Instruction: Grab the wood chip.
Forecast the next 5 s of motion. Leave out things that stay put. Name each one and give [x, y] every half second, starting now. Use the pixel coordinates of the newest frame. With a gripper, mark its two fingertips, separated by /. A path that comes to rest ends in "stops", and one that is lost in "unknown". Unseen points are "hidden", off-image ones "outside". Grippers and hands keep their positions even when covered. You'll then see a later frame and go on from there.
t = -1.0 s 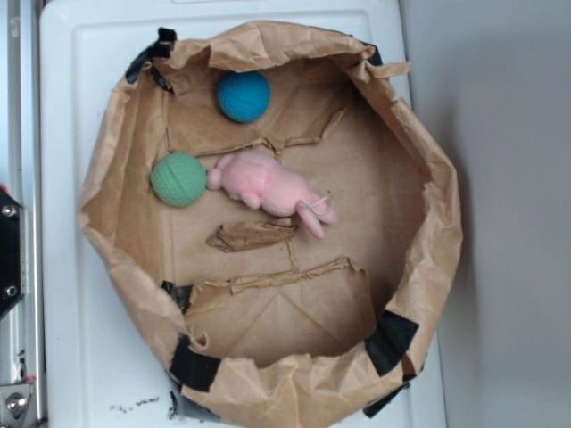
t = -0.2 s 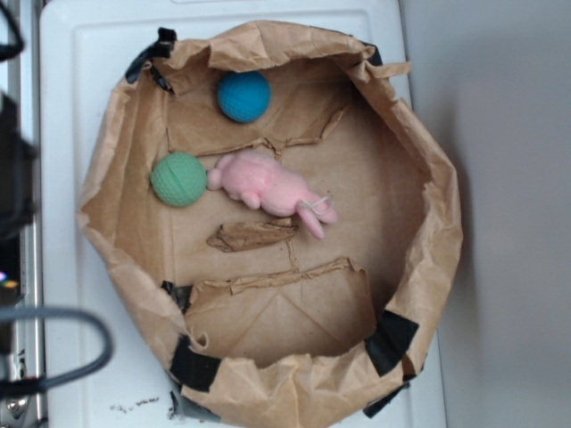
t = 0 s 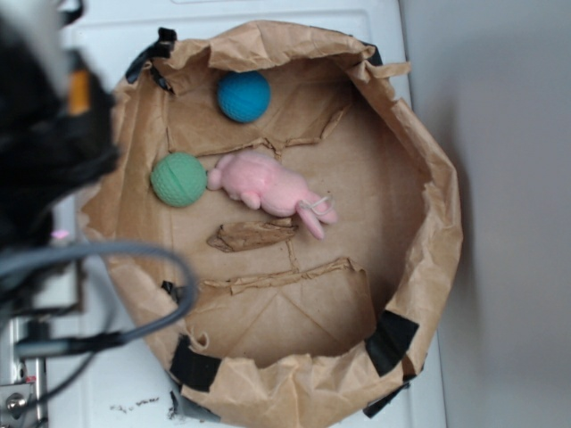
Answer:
robot's right gripper: [22, 155]/[25, 292] [160, 122]/[161, 244] [160, 123]/[161, 245] [168, 118]/[171, 235] [183, 121]/[196, 220] [224, 143]/[238, 230] [247, 158]/[264, 239] [220, 169]/[238, 255] [220, 186]/[249, 269] [222, 196]/[258, 271] [235, 195]/[265, 268]

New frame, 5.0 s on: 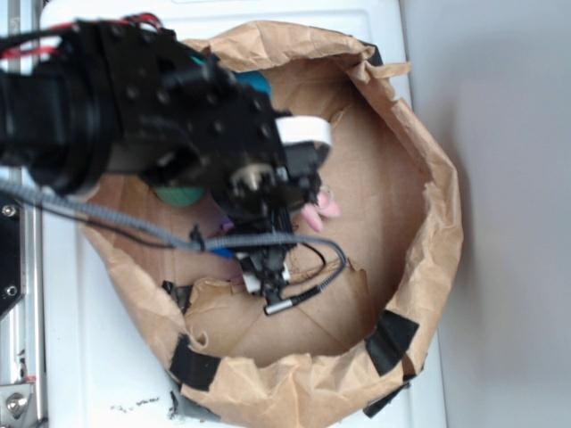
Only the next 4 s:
pink plush bunny: [270, 183] [284, 178] [302, 175] [307, 176] [307, 176] [307, 176] [318, 174] [328, 173] [335, 173]
robot's right gripper: [235, 195]/[265, 268] [241, 183]/[264, 254] [264, 177]/[287, 249] [257, 175]/[283, 251] [227, 182]/[251, 261] [224, 198]/[251, 271] [254, 211]/[272, 280] [276, 204]/[284, 242] [255, 207]/[261, 250]

